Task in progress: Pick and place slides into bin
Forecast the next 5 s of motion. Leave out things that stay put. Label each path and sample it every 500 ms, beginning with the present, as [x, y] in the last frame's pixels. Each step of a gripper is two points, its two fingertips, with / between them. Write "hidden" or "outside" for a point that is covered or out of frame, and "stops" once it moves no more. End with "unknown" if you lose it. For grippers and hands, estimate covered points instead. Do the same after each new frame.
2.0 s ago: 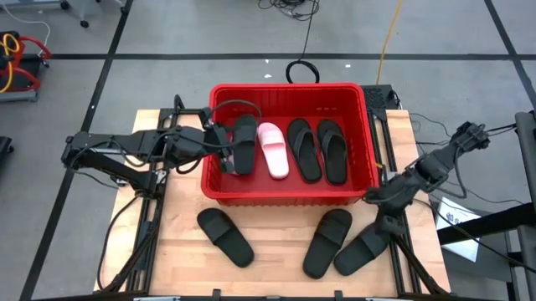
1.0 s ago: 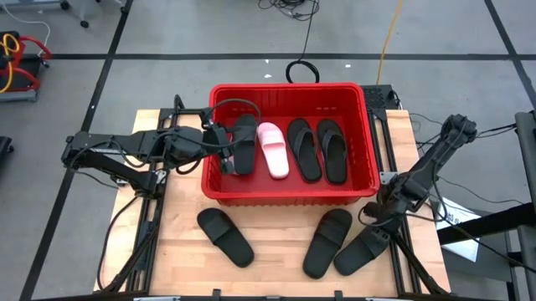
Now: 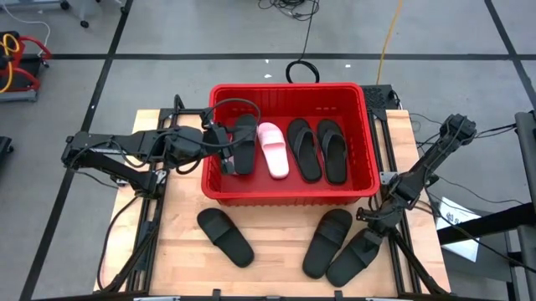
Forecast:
black slide sandal: [354, 257] [352, 258] [358, 269] [375, 283] [361, 273] [332, 237] [313, 204] [295, 177] [284, 170] stops
robot's left gripper: [244, 129]/[247, 138] [245, 128]/[248, 137] [245, 128]/[248, 137] [245, 128]/[248, 137] [245, 128]/[248, 137] [245, 128]/[248, 137] [258, 139]/[260, 148] [273, 145]/[273, 154] [278, 149]/[277, 158] [286, 151]/[285, 160] [288, 150]/[287, 159]
robot's right gripper: [364, 252]/[367, 248] [365, 252]/[366, 252] [371, 262]/[371, 262] [387, 273]/[387, 273] [384, 266]/[384, 266] [357, 235]/[357, 235] [335, 192]/[335, 192] [315, 178]/[315, 178] [305, 171]/[305, 171] stops

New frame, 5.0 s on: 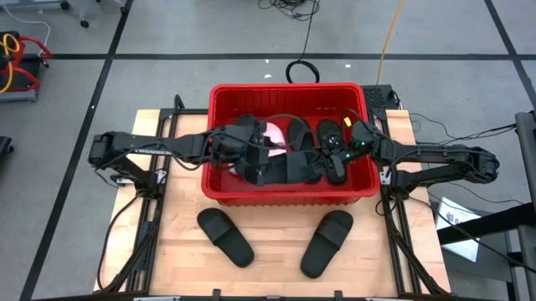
black slide sandal: [281, 168] [280, 168] [279, 167] [273, 157] [263, 137] [264, 128] [269, 132] [271, 139] [272, 146] stops
robot's left gripper: [288, 150]/[287, 159] [290, 150]/[290, 155] [290, 154]/[290, 154] [279, 149]/[279, 149] [257, 114]/[257, 114] [257, 112]/[257, 112] [263, 119]/[264, 119] [260, 124]/[260, 124] [263, 132]/[263, 132] stops
robot's right gripper: [302, 169]/[302, 169] [302, 169]/[302, 169] [302, 170]/[301, 169] [305, 172]/[302, 169] [317, 157]/[313, 154] [319, 140]/[319, 140] stops

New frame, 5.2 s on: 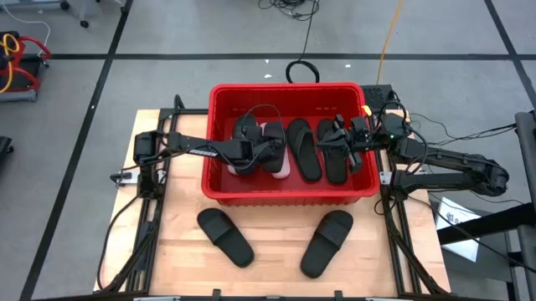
robot's left gripper: [263, 136]/[266, 136] [264, 141]/[270, 141] [258, 137]/[264, 139] [256, 130]/[262, 133] [247, 119]/[253, 123] [233, 115]/[239, 120] [230, 115]/[236, 120] [230, 115]/[236, 120] [230, 116]/[236, 121] [230, 122]/[235, 128] [230, 155]/[233, 162]
robot's right gripper: [318, 143]/[318, 143] [318, 143]/[318, 143] [317, 144]/[317, 144] [317, 144]/[317, 144] [329, 158]/[329, 158] [367, 194]/[367, 194] [381, 223]/[381, 223] [387, 240]/[387, 240] [385, 254]/[385, 254] [377, 268]/[377, 268] [369, 278]/[369, 278]

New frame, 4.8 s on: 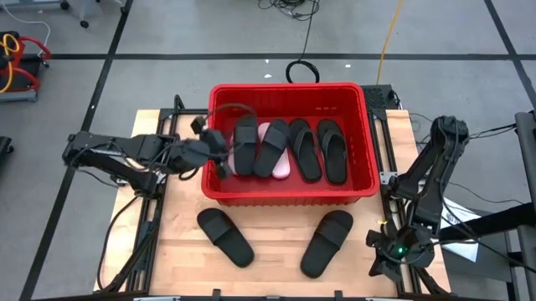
black slide sandal: [225, 237] [225, 237] [225, 237] [225, 237] [226, 238] [227, 238] [227, 238] [230, 240] [234, 242] [240, 246] [247, 250]
robot's left gripper: [234, 135]/[238, 142] [221, 185]/[223, 193] [202, 230]/[205, 236] [202, 238]/[204, 241] [202, 224]/[204, 227] [204, 222]/[206, 225] [207, 225]/[209, 228] [212, 234]/[213, 238] [215, 239]/[215, 239] [221, 248]/[221, 248] [228, 254]/[228, 254]
robot's right gripper: [371, 276]/[371, 276] [369, 277]/[369, 277] [370, 280]/[370, 280] [368, 280]/[368, 280] [362, 277]/[362, 277] [359, 275]/[359, 275] [356, 272]/[356, 272] [356, 272]/[356, 272] [356, 272]/[356, 272] [357, 277]/[357, 277] [359, 284]/[359, 284]

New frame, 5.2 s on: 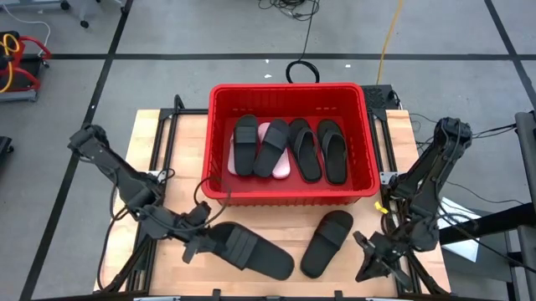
black slide sandal: [250, 250] [261, 222] [270, 206] [278, 197] [289, 196] [294, 198] [295, 201] [296, 202] [295, 200] [295, 195] [297, 177]
robot's left gripper: [227, 251]/[227, 251] [236, 225]/[236, 225] [245, 205]/[245, 205] [258, 200]/[258, 200] [268, 192]/[268, 192] [277, 200]/[277, 200] [276, 199]/[276, 199] [275, 202]/[275, 202] [276, 200]/[276, 200] [276, 197]/[276, 198] [278, 186]/[279, 194]
robot's right gripper: [358, 282]/[358, 282] [344, 227]/[344, 227] [327, 196]/[328, 191] [318, 184]/[321, 174] [311, 192]/[313, 181] [302, 196]/[303, 186] [304, 200]/[306, 190] [302, 193]/[304, 184] [299, 185]/[300, 180] [298, 184]/[298, 183] [305, 159]/[305, 159]

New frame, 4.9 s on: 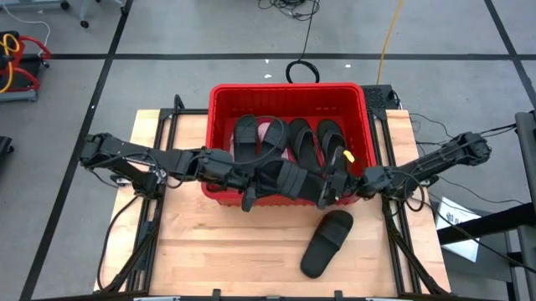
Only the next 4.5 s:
black slide sandal: [295, 181] [307, 158] [321, 135] [331, 125] [333, 126] [331, 131] [331, 134] [330, 134] [328, 133] [321, 134]
robot's left gripper: [278, 188]/[278, 195] [282, 183]/[282, 191] [283, 185]/[282, 195] [283, 186]/[281, 196] [283, 186]/[281, 196] [283, 186]/[281, 196] [283, 185]/[282, 195] [282, 161]/[282, 169] [279, 118]/[280, 125] [299, 114]/[299, 121]
robot's right gripper: [301, 167]/[301, 167] [316, 145]/[316, 145] [339, 118]/[339, 118] [351, 114]/[351, 114] [346, 115]/[346, 115] [340, 121]/[340, 120] [340, 125]/[340, 125] [340, 125]/[340, 125] [340, 124]/[340, 124] [331, 125]/[331, 125]

